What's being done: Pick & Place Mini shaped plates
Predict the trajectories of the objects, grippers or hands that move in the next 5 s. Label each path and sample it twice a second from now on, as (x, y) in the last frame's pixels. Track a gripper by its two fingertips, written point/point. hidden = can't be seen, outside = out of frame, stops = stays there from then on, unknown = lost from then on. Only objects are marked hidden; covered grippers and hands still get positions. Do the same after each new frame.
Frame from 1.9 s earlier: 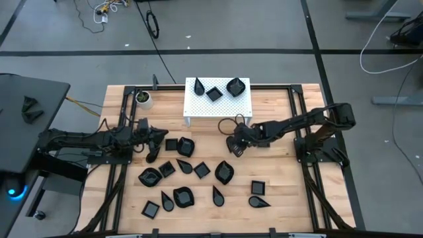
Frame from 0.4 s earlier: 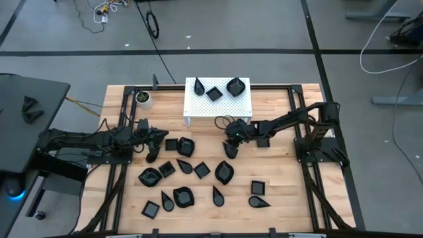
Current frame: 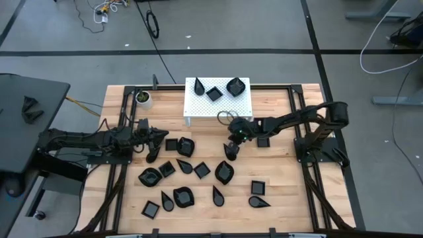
black teardrop plate: (229, 152) (229, 153) (229, 153) (204, 134) (204, 79) (198, 84) stops
robot's left gripper: (169, 132)/(169, 132) (169, 132)/(169, 132) (169, 133)/(169, 133) (169, 134)/(169, 134) (169, 133)/(169, 133) (169, 132)/(169, 132) (169, 132)/(169, 132) (169, 132)/(169, 132) (170, 136)/(170, 136) (170, 143)/(170, 144) (170, 143)/(170, 143)
robot's right gripper: (228, 139)/(229, 139) (231, 152)/(234, 147) (230, 151)/(231, 150) (202, 127)/(202, 127) (207, 78)/(207, 78) (200, 83)/(201, 82) (200, 83)/(203, 81) (194, 108)/(196, 103) (239, 158)/(240, 156) (263, 158)/(265, 152) (262, 148)/(263, 144)

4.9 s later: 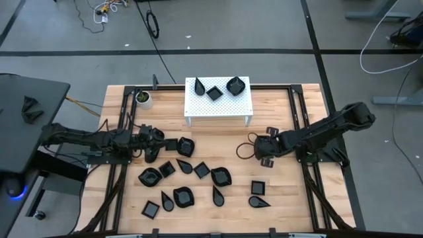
black square plate: hidden hidden (219, 120) (215, 99) (214, 92) stops
black leaf-shaped plate: (221, 177) (221, 177) (221, 177) (221, 177) (221, 177) (221, 177) (221, 177) (221, 177) (220, 179) (214, 151) (231, 81)
robot's right gripper: (261, 150)/(263, 144) (261, 147)/(261, 146) (227, 134)/(227, 134) (219, 97)/(219, 97) (218, 92)/(217, 90) (214, 112)/(215, 109) (225, 162)/(226, 159) (223, 171)/(227, 166) (224, 172)/(225, 170) (217, 154)/(217, 154) (240, 82)/(240, 82)

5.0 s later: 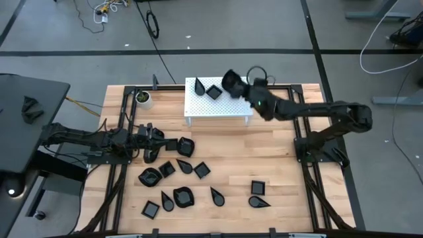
black square plate: (258, 188) (258, 188) (258, 188) (258, 188) (258, 188) (258, 188) (257, 189) (249, 184) (231, 140) (213, 97) (211, 89)
robot's right gripper: (240, 82)/(240, 82) (244, 82)/(245, 83) (225, 96)/(231, 92) (242, 177)/(245, 173) (258, 179)/(259, 174) (259, 185)/(259, 180) (259, 187)/(259, 184) (252, 180)/(252, 180) (221, 114)/(221, 114) (213, 86)/(213, 86) (217, 88)/(217, 88)

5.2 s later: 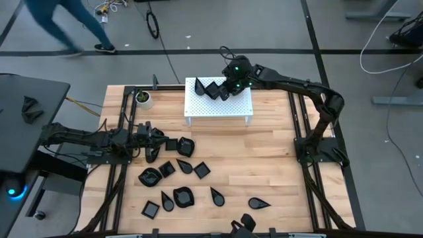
black teardrop plate: (258, 204) (258, 204) (258, 204) (258, 204) (258, 202) (257, 200) (246, 178) (238, 160) (230, 158) (221, 155) (204, 91)
robot's right gripper: (218, 88)/(218, 88) (218, 83)/(220, 81) (217, 136)/(217, 134) (238, 199)/(240, 197) (256, 224)/(263, 224) (256, 204)/(261, 204) (248, 183)/(252, 181) (241, 165)/(248, 162) (238, 158)/(243, 156) (229, 156)/(229, 156) (206, 89)/(206, 89)

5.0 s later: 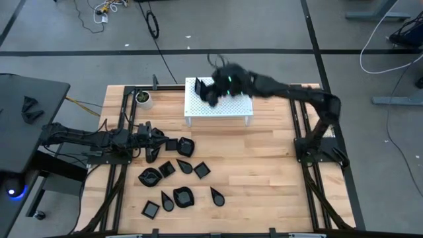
robot's left gripper: (170, 139)/(170, 139) (169, 135)/(169, 135) (169, 132)/(169, 132) (169, 133)/(169, 133) (169, 134)/(169, 134) (169, 134)/(169, 134) (169, 134)/(169, 134) (169, 134)/(169, 134) (169, 133)/(169, 133) (162, 132)/(162, 132) (149, 144)/(151, 145)
robot's right gripper: (206, 89)/(206, 89) (203, 81)/(203, 81) (200, 81)/(200, 80) (201, 79)/(203, 78) (195, 85)/(198, 81) (203, 82)/(203, 82) (203, 84)/(203, 84) (202, 86)/(202, 86) (196, 93)/(197, 93) (206, 128)/(206, 128) (221, 119)/(221, 119)

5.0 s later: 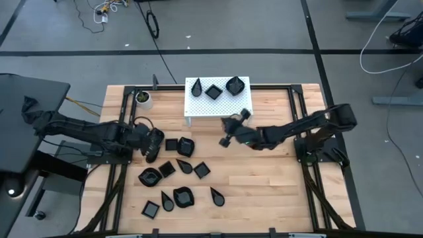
black leaf-shaped plate: (155, 138) (155, 138) (155, 138) (156, 137) (161, 137) (184, 144) (206, 150) (212, 152) (214, 152) (227, 123) (235, 100)
robot's left gripper: (149, 144)/(151, 145) (142, 131)/(151, 133) (148, 128)/(154, 131) (150, 132)/(155, 134) (154, 128)/(154, 128) (175, 132)/(175, 132) (206, 142)/(206, 142) (209, 143)/(210, 144) (211, 143)/(211, 143) (212, 148)/(213, 154) (211, 153)/(212, 158)
robot's right gripper: (221, 119)/(221, 119) (236, 108)/(236, 108) (231, 119)/(231, 119) (231, 133)/(231, 132) (231, 136)/(231, 136) (236, 143)/(236, 143) (230, 149)/(232, 144) (217, 147)/(221, 141) (219, 146)/(219, 145) (232, 126)/(232, 126) (241, 83)/(241, 83)

